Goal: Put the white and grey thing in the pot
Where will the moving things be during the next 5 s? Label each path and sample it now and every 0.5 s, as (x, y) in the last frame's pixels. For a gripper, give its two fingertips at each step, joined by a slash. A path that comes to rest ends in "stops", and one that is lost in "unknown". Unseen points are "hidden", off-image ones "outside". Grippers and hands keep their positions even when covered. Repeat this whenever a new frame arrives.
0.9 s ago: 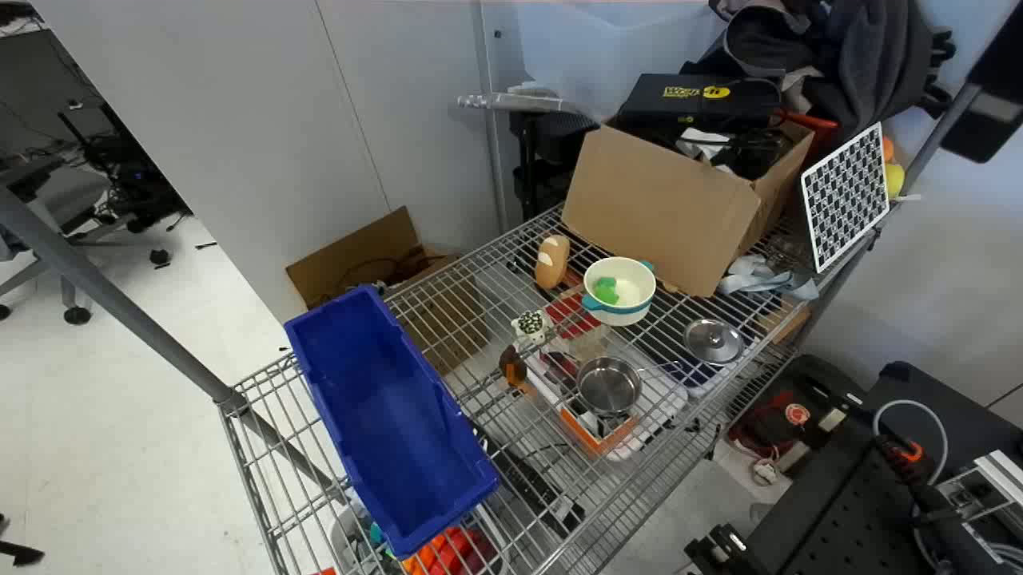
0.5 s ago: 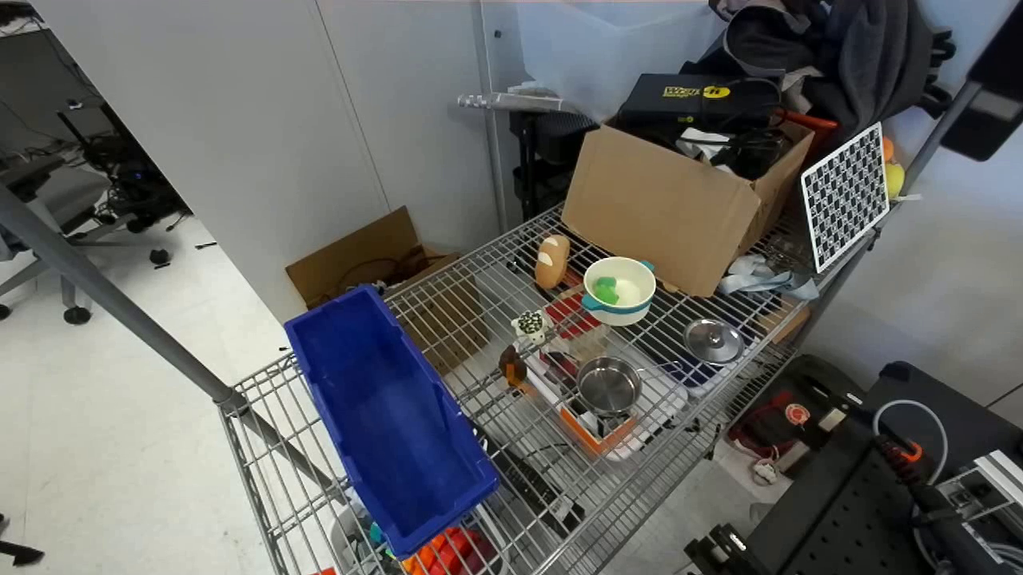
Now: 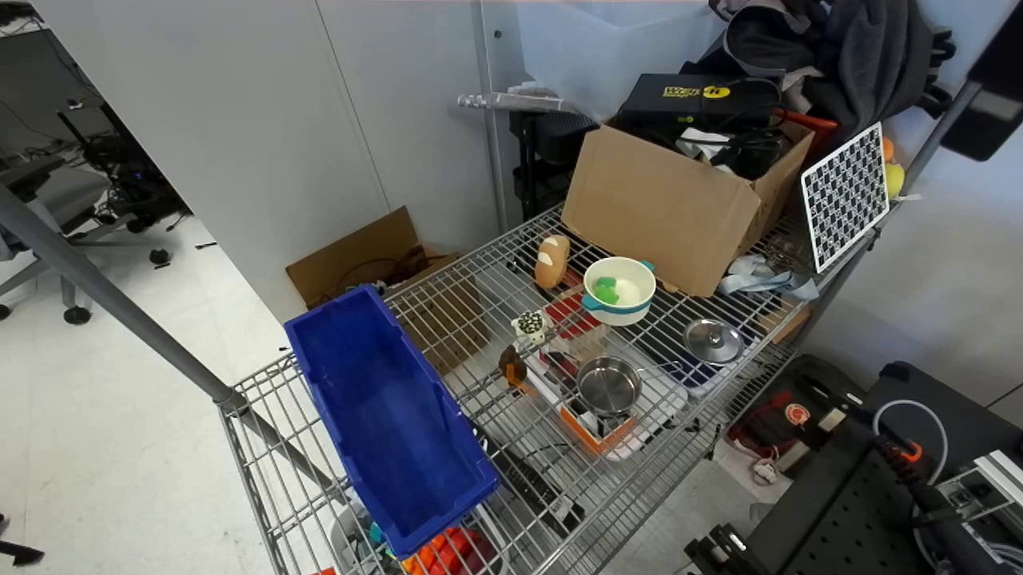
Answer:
white and grey spotted plush toy: (532, 326) (532, 326) (532, 326) (532, 326) (532, 326) (532, 326) (532, 326) (532, 326) (528, 322) (523, 302) (544, 310)
gripper: outside/(973, 139) outside/(962, 147) (828, 133)/(742, 180) (657, 219)/(586, 247) (583, 276)/(525, 298) (559, 309)/(506, 329) (555, 310)/(504, 326) (560, 322)/(525, 332) (543, 322)/(535, 324) (527, 289)/(524, 290) (551, 308)/(548, 309)

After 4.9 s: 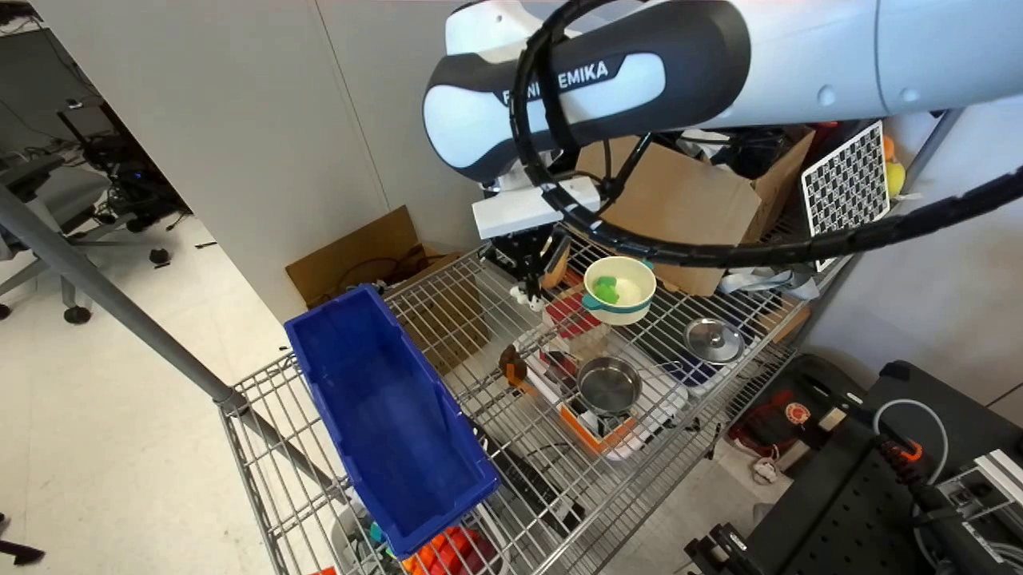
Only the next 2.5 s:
white and grey spotted plush toy: (527, 295) (590, 352) (617, 377) (619, 383) (611, 383) (607, 382)
gripper: (539, 295)/(535, 296) (601, 351)/(597, 352) (637, 382)/(634, 384) (631, 379)/(628, 381) (619, 384)/(613, 388) (624, 364)/(590, 383)

